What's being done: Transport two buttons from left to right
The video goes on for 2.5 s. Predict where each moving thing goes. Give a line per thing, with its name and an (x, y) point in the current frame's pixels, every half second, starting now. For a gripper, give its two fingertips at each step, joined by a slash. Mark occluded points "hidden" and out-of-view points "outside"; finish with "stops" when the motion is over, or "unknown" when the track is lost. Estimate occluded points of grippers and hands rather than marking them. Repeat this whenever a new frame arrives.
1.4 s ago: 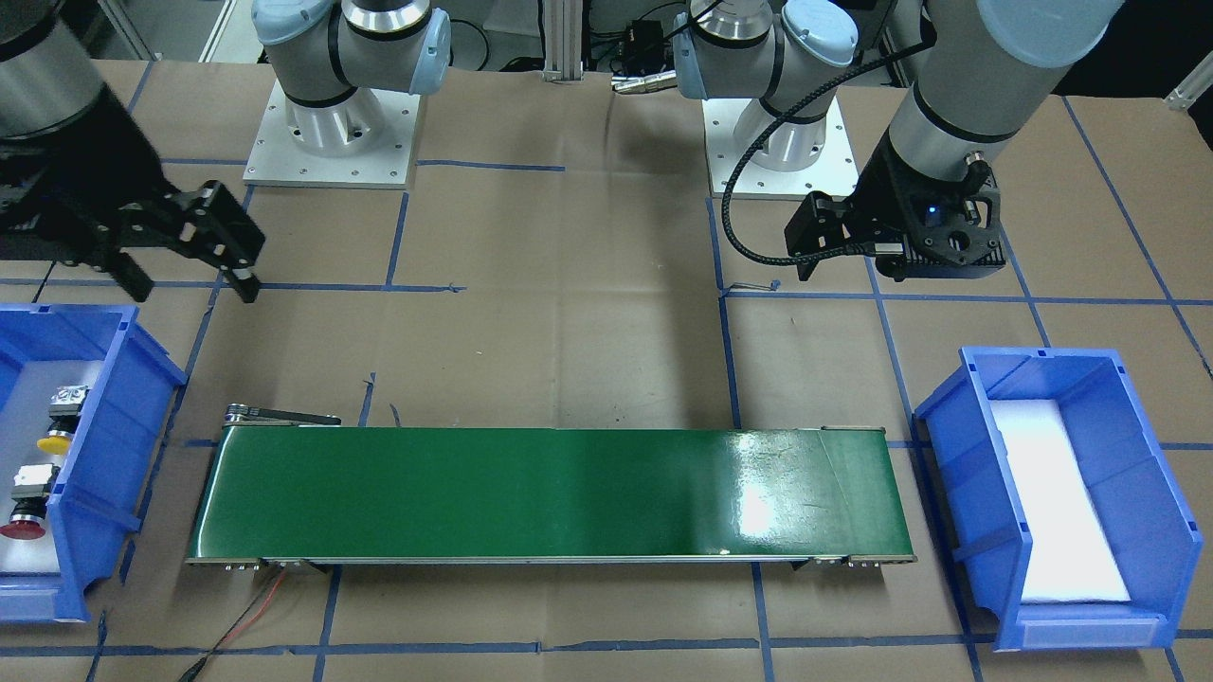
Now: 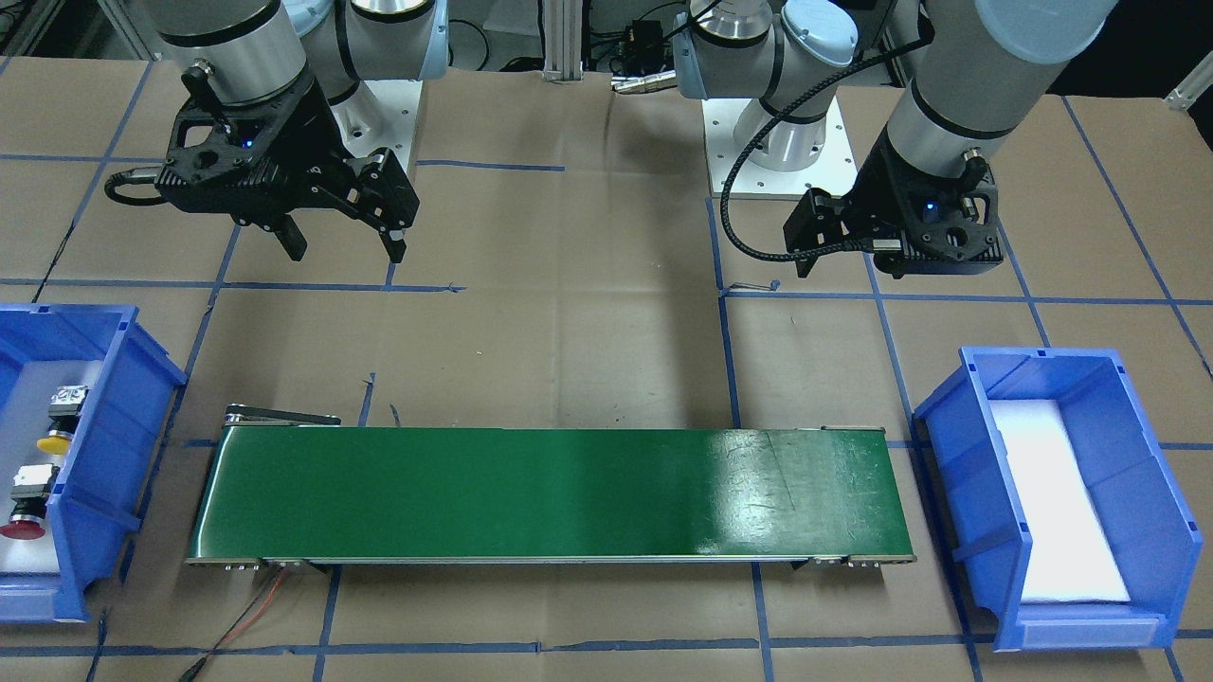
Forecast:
robot's right gripper: (394, 257)/(303, 255) (387, 261)/(293, 258) (381, 264)/(287, 259) stops

